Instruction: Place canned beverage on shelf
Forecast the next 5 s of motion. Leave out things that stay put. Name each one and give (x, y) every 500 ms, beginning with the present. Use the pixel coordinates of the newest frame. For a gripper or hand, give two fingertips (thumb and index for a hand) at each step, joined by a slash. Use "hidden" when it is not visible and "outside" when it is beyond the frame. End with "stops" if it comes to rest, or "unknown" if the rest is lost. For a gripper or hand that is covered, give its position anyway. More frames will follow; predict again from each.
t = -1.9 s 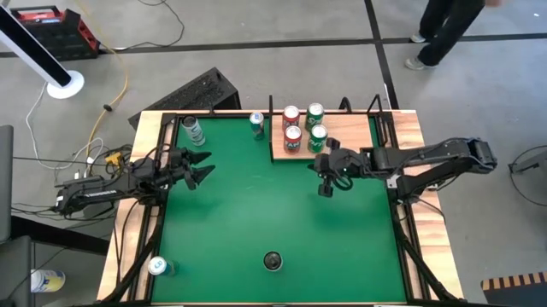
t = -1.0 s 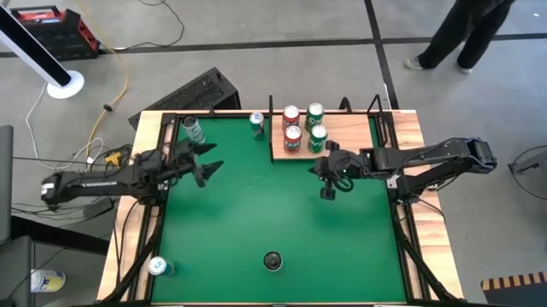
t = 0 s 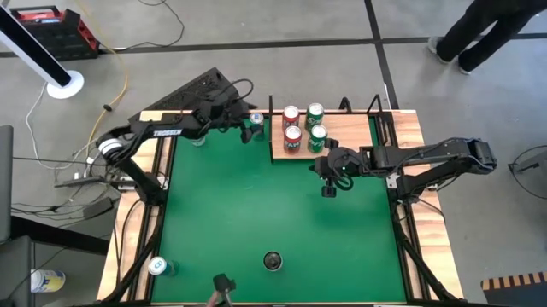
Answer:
slim blue and silver can: (257, 126) (257, 126) (257, 126) (249, 142) (269, 178) (302, 182) (313, 183) stops
robot's left gripper: (258, 107)/(264, 125) (258, 110)/(265, 126) (258, 113)/(262, 123) (252, 131)/(254, 142) (272, 171)/(272, 186) (314, 172)/(315, 186) (317, 170)/(319, 183) stops
robot's right gripper: (309, 169)/(309, 168) (311, 167)/(311, 166) (311, 167)/(311, 167) (313, 173)/(313, 172) (328, 177)/(328, 176) (338, 171)/(339, 170) stops

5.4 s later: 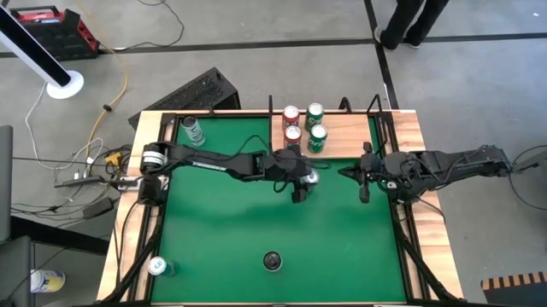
robot's left gripper: (315, 167)/(318, 183) (272, 149)/(277, 165) (235, 164)/(236, 181) (221, 165)/(223, 181) stops
robot's right gripper: (338, 171)/(338, 171) (331, 174)/(331, 173) (325, 176)/(325, 173) (316, 181)/(319, 170) (313, 185)/(316, 169) (303, 184)/(307, 168) (302, 185)/(307, 170) (304, 183)/(310, 169) stops

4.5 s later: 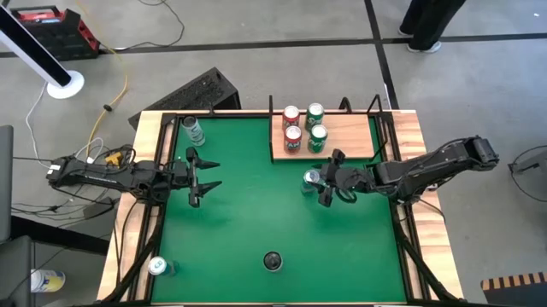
slim blue and silver can: (309, 182) (309, 182) (309, 182) (309, 182) (309, 182) (309, 182) (309, 182) (309, 182) (325, 169) (340, 156) (343, 136)
robot's right gripper: (307, 181)/(312, 166) (307, 183)/(312, 166) (307, 186)/(312, 166) (307, 186)/(313, 167) (307, 186)/(313, 167) (305, 186)/(312, 168) (305, 187)/(312, 169) (305, 185)/(311, 169) (315, 179)/(319, 166) (340, 159)/(345, 145) (343, 136)/(348, 124)

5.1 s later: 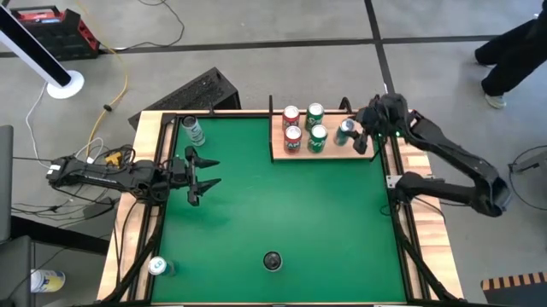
slim blue and silver can: (344, 132) (341, 118) stops
robot's right gripper: (342, 131)/(347, 119) (338, 113)/(343, 102) (336, 112)/(340, 101) (335, 113)/(339, 102) (336, 113)/(340, 102) (336, 113)/(341, 102) (336, 113)/(341, 101) (336, 111)/(342, 98) (335, 106)/(342, 91) (321, 144)/(320, 123) (311, 183)/(307, 162)

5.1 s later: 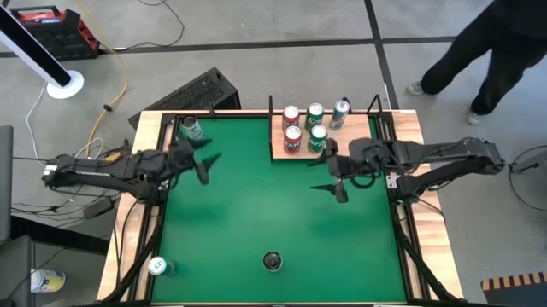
white can with black top: (193, 130) (193, 130) (193, 130) (193, 130) (193, 130) (193, 130) (205, 141) (217, 152) (222, 155) stops
human hand: outside (457, 5)/(447, 9) (450, 8)/(440, 12) (447, 8)/(438, 11) (446, 12)/(438, 15) (449, 33)/(438, 36) (448, 83)/(439, 86) (448, 132)/(439, 135) (457, 175)/(449, 178) (472, 215)/(464, 217) (476, 255)/(469, 253)
robot's left gripper: (214, 140)/(222, 154) (187, 109)/(201, 115) (185, 109)/(199, 114) (185, 115)/(198, 120) (185, 119)/(198, 124) (185, 121)/(197, 127) (195, 119)/(206, 125) (217, 135)/(225, 144) (221, 138)/(228, 146) (222, 131)/(229, 144) (228, 139)/(232, 155)

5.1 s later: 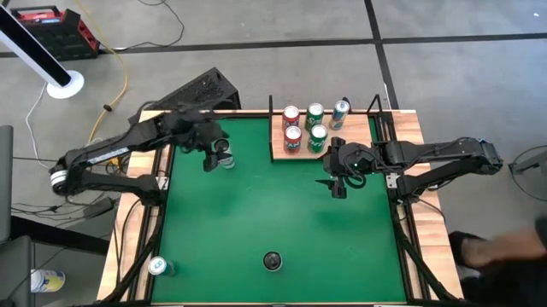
robot's left gripper: (230, 137)/(233, 154) (223, 131)/(229, 148) (227, 140)/(229, 158) (228, 142)/(230, 160) (223, 132)/(227, 149) (218, 118)/(226, 134) (218, 118)/(226, 134) (218, 117)/(226, 133) (215, 117)/(224, 132) (219, 130)/(226, 146) (224, 134)/(229, 150)
robot's right gripper: (315, 180)/(316, 160) (317, 181)/(317, 161) (324, 175)/(325, 154) (328, 172)/(329, 152) stops

